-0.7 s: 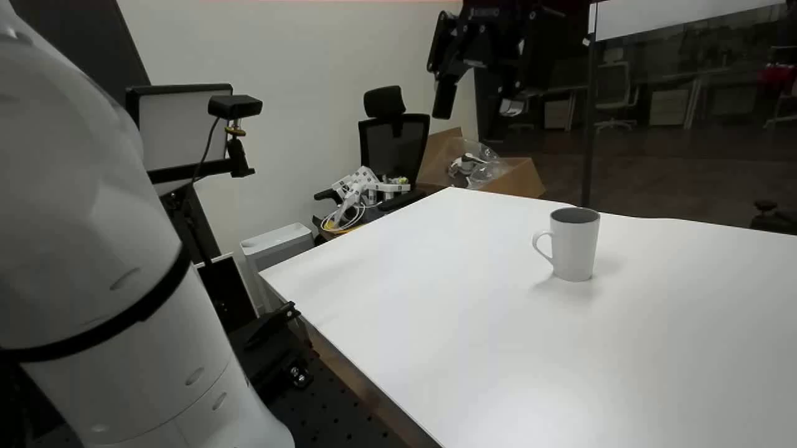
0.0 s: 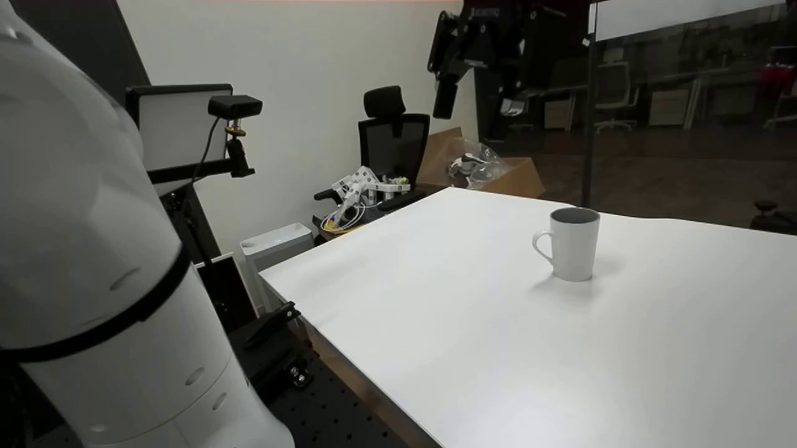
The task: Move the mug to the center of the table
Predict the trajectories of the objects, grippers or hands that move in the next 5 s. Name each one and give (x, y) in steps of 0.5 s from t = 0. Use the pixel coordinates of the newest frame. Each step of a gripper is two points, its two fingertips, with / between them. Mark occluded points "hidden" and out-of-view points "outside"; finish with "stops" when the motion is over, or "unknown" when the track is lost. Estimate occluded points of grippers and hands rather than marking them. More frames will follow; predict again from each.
gripper: (496, 138)/(447, 118) (524, 136)/(472, 118) (635, 141)/(571, 134) (667, 132)/(598, 130) (646, 158)/(585, 154) (640, 172)/(580, 168) (624, 186)/(572, 176) (631, 194)/(581, 182) (629, 217)/(587, 202) (622, 228)/(585, 213) (611, 236)/(587, 226)

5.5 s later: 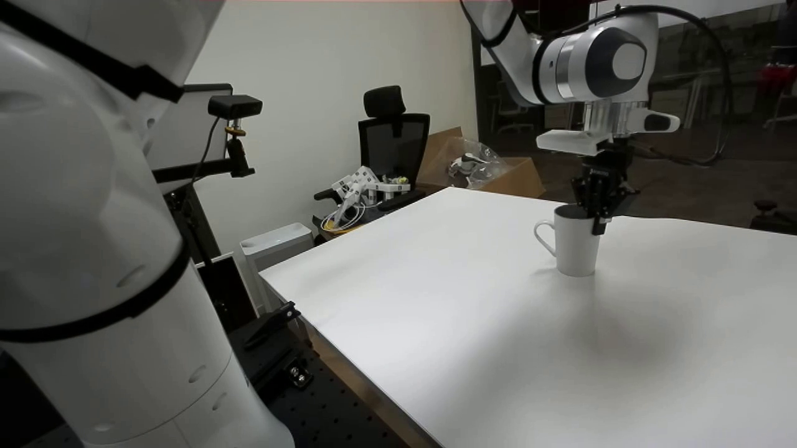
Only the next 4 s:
white mug: (574, 240) (575, 238) (575, 238) (569, 241) (548, 246) (521, 252) (503, 254) stops
gripper: (599, 234)/(592, 231) (595, 229)/(592, 228) (595, 229)/(591, 227) (592, 229)/(588, 228) (572, 238)/(568, 237) (541, 244)/(537, 242) (522, 247)/(519, 245) (521, 250)/(517, 247) (529, 252)/(512, 242)

